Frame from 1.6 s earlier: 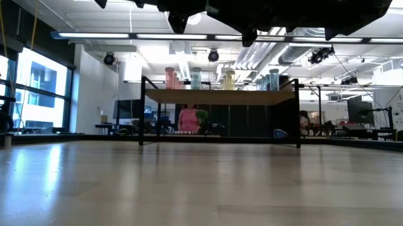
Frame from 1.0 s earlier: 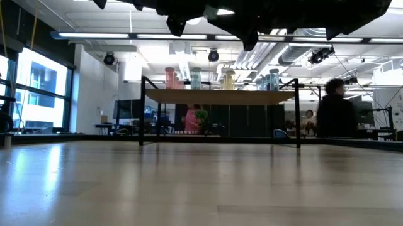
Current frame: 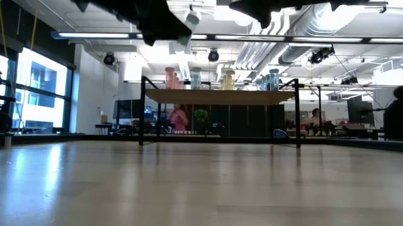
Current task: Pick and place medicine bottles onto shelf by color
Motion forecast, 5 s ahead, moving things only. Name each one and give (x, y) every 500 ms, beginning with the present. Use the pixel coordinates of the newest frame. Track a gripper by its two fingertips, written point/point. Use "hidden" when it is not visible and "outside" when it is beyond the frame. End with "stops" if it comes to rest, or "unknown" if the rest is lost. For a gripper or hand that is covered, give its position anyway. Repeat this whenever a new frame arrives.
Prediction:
green medicine bottle: (189, 28) (186, 39) (184, 46) stops
robot's left gripper: (190, 36)/(191, 33) (190, 44)/(191, 41) (186, 52)/(187, 50) stops
robot's right gripper: outside/(230, 6) outside/(219, 6) (196, 17)/(195, 24) (189, 29)/(189, 35) (185, 34)/(185, 42) (184, 33)/(184, 40) (184, 35)/(185, 40) (184, 35)/(185, 40) (185, 36)/(185, 40) (185, 36)/(185, 40) (185, 39)/(186, 43)

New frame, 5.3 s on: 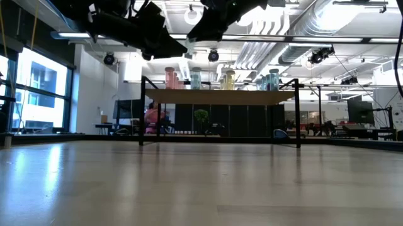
green medicine bottle: (190, 46) (198, 45) (199, 59) (199, 71) (199, 78) (198, 80) stops
robot's right gripper: (189, 37)/(190, 41) (197, 35)/(197, 38) (202, 48)/(202, 51) (199, 64)/(199, 67) (198, 70)/(198, 73) (196, 75)/(197, 77) (195, 74)/(196, 77) (196, 74)/(196, 77) (195, 74)/(196, 77) (197, 76)/(198, 80) (198, 78)/(199, 81)

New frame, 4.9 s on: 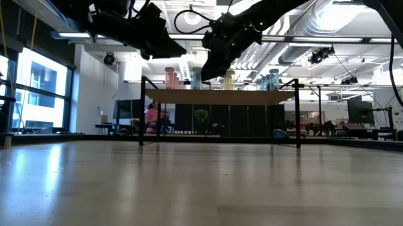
robot's right gripper: (198, 77)/(199, 81) (199, 78)/(200, 82) (203, 78)/(204, 81) (202, 78)/(203, 81) (205, 80)/(206, 82) (207, 69)/(208, 72) (216, 48)/(217, 52) (230, 61)/(232, 62) (233, 76)/(236, 77) (237, 82)/(240, 83) (237, 83)/(240, 84)

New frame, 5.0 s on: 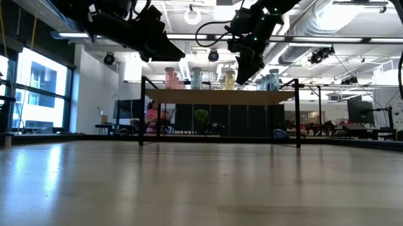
robot's left gripper: (181, 59)/(185, 57) (181, 59)/(185, 57) (181, 59)/(185, 57) (181, 59)/(185, 57) (181, 59)/(185, 57) (181, 59)/(185, 57) (181, 59)/(185, 57) (180, 55)/(184, 52) (166, 47)/(169, 44) (162, 48)/(164, 44) (162, 47)/(164, 44)
robot's right gripper: (238, 83)/(241, 85) (235, 82)/(238, 83) (234, 83)/(237, 84) (232, 87)/(235, 88) (234, 86)/(238, 87) (235, 75)/(238, 76) (238, 60)/(240, 62) (245, 61)/(245, 63) (242, 67)/(242, 69) (233, 80)/(234, 81) (230, 81)/(230, 82)

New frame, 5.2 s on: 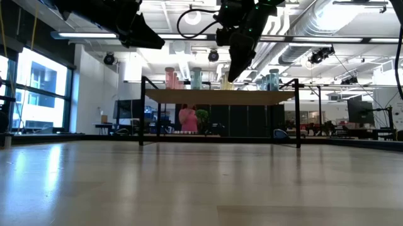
robot's left gripper: (162, 47)/(164, 44) (161, 48)/(164, 46) (155, 60)/(157, 58) (155, 60)/(157, 58) (155, 59)/(157, 59) (155, 60)/(157, 58) (158, 57)/(158, 52) (158, 54)/(158, 48) stops
robot's right gripper: (230, 81)/(230, 82) (234, 72)/(234, 74) (251, 71)/(251, 72) (286, 72)/(286, 72) (330, 85)/(330, 85) (370, 84)/(370, 85) outside outside outside outside outside

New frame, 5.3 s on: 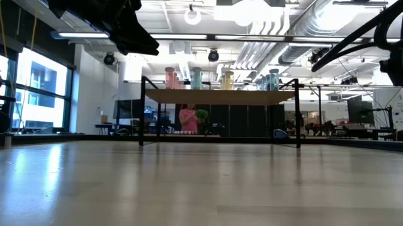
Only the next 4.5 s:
robot's left gripper: (158, 54)/(158, 47) (158, 53)/(158, 47) (158, 53)/(158, 47) (158, 53)/(159, 46) (166, 34)/(164, 21) (180, 6)/outside outside outside outside outside
robot's right gripper: outside outside outside (355, 98)/(358, 106) (246, 11)/(246, 21) outside outside outside outside outside

